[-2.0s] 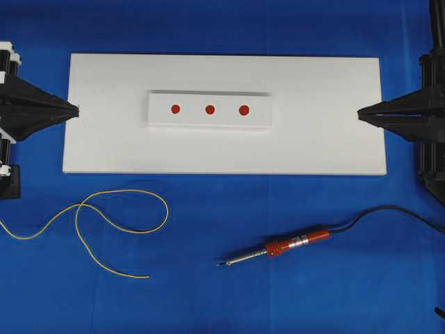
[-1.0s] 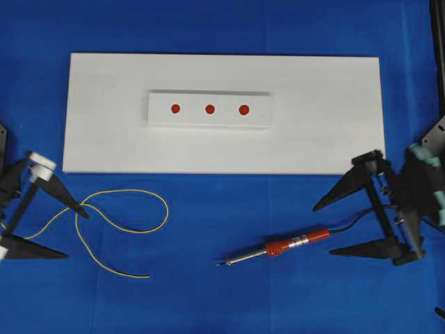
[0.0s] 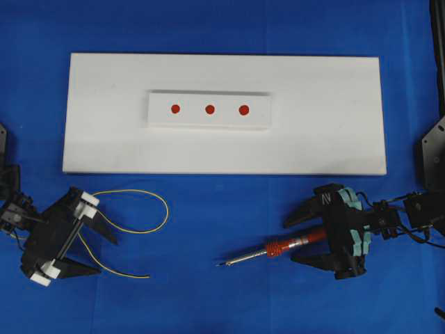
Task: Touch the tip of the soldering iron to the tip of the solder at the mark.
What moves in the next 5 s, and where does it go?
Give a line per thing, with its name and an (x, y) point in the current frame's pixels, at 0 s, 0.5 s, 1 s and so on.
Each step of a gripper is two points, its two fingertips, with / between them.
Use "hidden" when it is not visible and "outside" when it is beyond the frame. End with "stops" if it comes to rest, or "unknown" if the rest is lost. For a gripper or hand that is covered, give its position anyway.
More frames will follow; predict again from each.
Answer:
red-handled soldering iron: (282, 246) (281, 244) (283, 243) (286, 222) (283, 162) (281, 112) (279, 99) (277, 95) (275, 95) (246, 104) (231, 109)
yellow solder wire: (97, 225) (97, 225) (96, 228) (96, 218) (97, 189) (97, 164) (93, 157) stops
robot's left gripper: (112, 243)/(93, 275) (103, 263)/(97, 273) (107, 272)/(104, 276) (100, 279)/(97, 284) (131, 212)/(131, 217) (139, 121)/(141, 125) (141, 111)/(143, 115) (145, 127)/(147, 130) stops
robot's right gripper: (296, 262)/(290, 226) (294, 245)/(293, 240) (294, 247)/(293, 241) (304, 253)/(303, 247) (294, 198)/(294, 191) (293, 112)/(294, 107) (291, 106)/(292, 100) (287, 104)/(288, 98) (287, 103)/(288, 98) (256, 110)/(257, 105) (241, 116)/(243, 111)

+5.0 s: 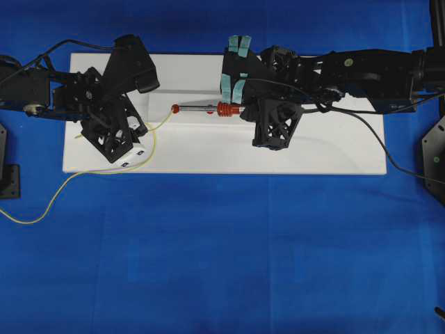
red-handled soldering iron: (231, 109) (232, 111) (232, 111) (232, 111) (232, 111) (232, 111) (232, 111) (247, 106) (266, 100) (278, 96) (281, 95)
yellow solder wire: (96, 158) (96, 158) (96, 158) (96, 158) (96, 158) (91, 157) (82, 155) (83, 155) (85, 155) (91, 155) (101, 156)
robot's left gripper: (146, 128)/(148, 132) (146, 128)/(148, 132) (146, 128)/(148, 132) (146, 128)/(148, 132) (146, 128)/(148, 132) (133, 127)/(135, 131) (106, 121)/(108, 125) (105, 121)/(107, 125) (106, 122)/(107, 126) (153, 121)/(155, 125) (190, 125)/(192, 128)
robot's right gripper: (241, 116)/(243, 111) (243, 118)/(245, 113) (244, 118)/(245, 113) (244, 118)/(245, 113) (244, 118)/(245, 113) (244, 118)/(245, 113) (244, 118)/(245, 113) (264, 103)/(265, 98) (287, 105)/(288, 99) (290, 102)/(291, 96) (294, 102)/(295, 97)

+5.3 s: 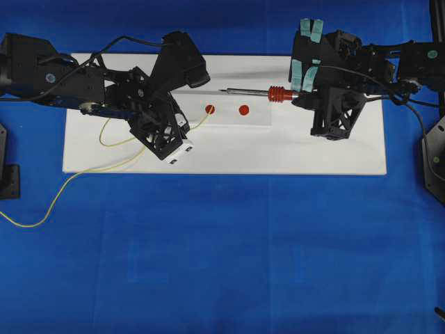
red-handled soldering iron: (283, 95) (281, 101) (274, 109) (270, 111) stops
robot's right gripper: (295, 103)/(296, 97) (294, 103)/(295, 98) (284, 119)/(285, 113) stops

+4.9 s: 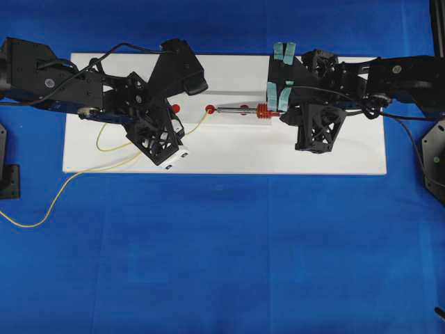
red-handled soldering iron: (270, 111) (270, 111) (271, 109) (301, 103) (323, 100) (326, 102) (326, 102) (326, 102) (324, 104) (320, 109) (310, 114)
yellow solder wire: (106, 159) (98, 157) (95, 157) (95, 157) (102, 157) (114, 158) (117, 158) stops
robot's left gripper: (184, 132)/(186, 136) (168, 125)/(170, 129) (156, 124)/(158, 128) (155, 125)/(157, 128) (157, 125)/(158, 129) (202, 133)/(204, 137) (220, 135)/(222, 139) (219, 131)/(222, 135) stops
robot's right gripper: (282, 119)/(283, 113) (282, 119)/(283, 113) (281, 118)/(282, 113) (310, 107)/(311, 101) (343, 108)/(345, 102) (339, 110)/(340, 104) (338, 110)/(340, 104) (338, 110)/(340, 104) (339, 111)/(340, 105) (334, 115)/(335, 109) (322, 122)/(323, 117)

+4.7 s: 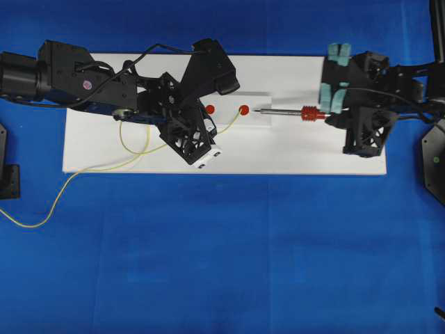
red-handled soldering iron: (316, 113) (308, 114) (306, 113) (305, 113) (305, 113) (305, 113) (305, 113) (305, 113) (304, 113) (305, 111) (329, 103)
yellow solder wire: (120, 157) (120, 157) (120, 157) (121, 157) (122, 157) (122, 157) (122, 157) (120, 156) (111, 155) (102, 155) (97, 155)
robot's left gripper: (217, 131)/(219, 135) (217, 131)/(219, 135) (217, 131)/(219, 135) (221, 130)/(224, 134) (221, 130)/(223, 134) (221, 130)/(223, 134) (220, 130)/(223, 134) (221, 130)/(223, 134) (199, 124)/(201, 128) (176, 122)/(178, 126) (162, 121)/(164, 125)
robot's right gripper: (328, 122)/(329, 116) (321, 122)/(322, 116) (318, 121)/(319, 116) (318, 121)/(319, 115) (318, 121)/(319, 116) (318, 121)/(319, 116) (318, 121)/(319, 116) (318, 121)/(319, 115) (317, 120)/(318, 115) (316, 120)/(317, 115) (342, 111)/(343, 105)

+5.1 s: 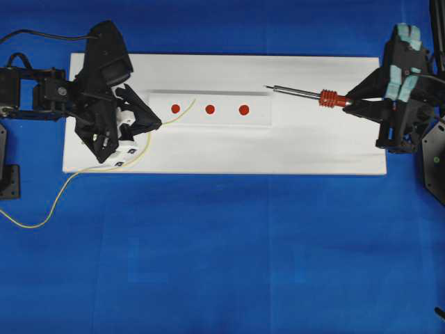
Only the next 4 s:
red-handled soldering iron: (336, 100) (333, 118) (319, 197) (299, 249) (294, 254) stops
yellow solder wire: (96, 155) (97, 170) (100, 210) (100, 222) (99, 220) (98, 216) stops
robot's left gripper: (160, 121)/(161, 125) (152, 148)/(153, 153) (119, 244)/(118, 249) (122, 265)/(120, 270) (120, 262)/(118, 267) (121, 241)/(108, 283) (115, 235)/(97, 280) (105, 143)/(94, 192) (62, 127)/(51, 176)
robot's right gripper: (347, 110)/(348, 104) (345, 118)/(347, 112) (331, 208)/(330, 202) (310, 255)/(309, 249) (306, 258)/(304, 252) (304, 279)/(294, 235) (309, 256)/(298, 208) (334, 166)/(332, 113) (365, 156)/(365, 106)

